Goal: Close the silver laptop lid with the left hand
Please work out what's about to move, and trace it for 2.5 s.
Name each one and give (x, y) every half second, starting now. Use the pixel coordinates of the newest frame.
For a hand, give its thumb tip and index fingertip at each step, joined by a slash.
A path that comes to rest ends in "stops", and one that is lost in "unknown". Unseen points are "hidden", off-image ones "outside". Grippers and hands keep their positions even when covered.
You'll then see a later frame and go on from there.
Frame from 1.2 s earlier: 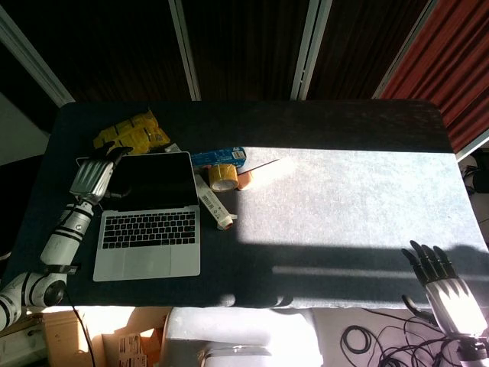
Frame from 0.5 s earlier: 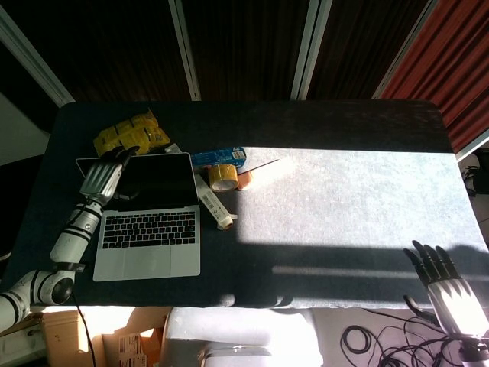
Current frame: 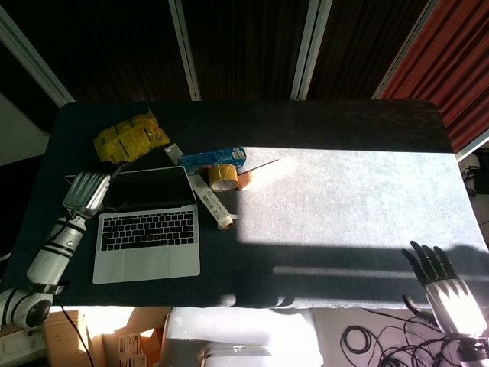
silver laptop: (141, 224) (143, 240) (143, 246) stops
left robot hand: (127, 203)/(127, 164) (129, 246)/(139, 211) (135, 287)/(148, 251) (138, 305)/(151, 266) (139, 303)/(149, 259) (108, 309)/(106, 258)

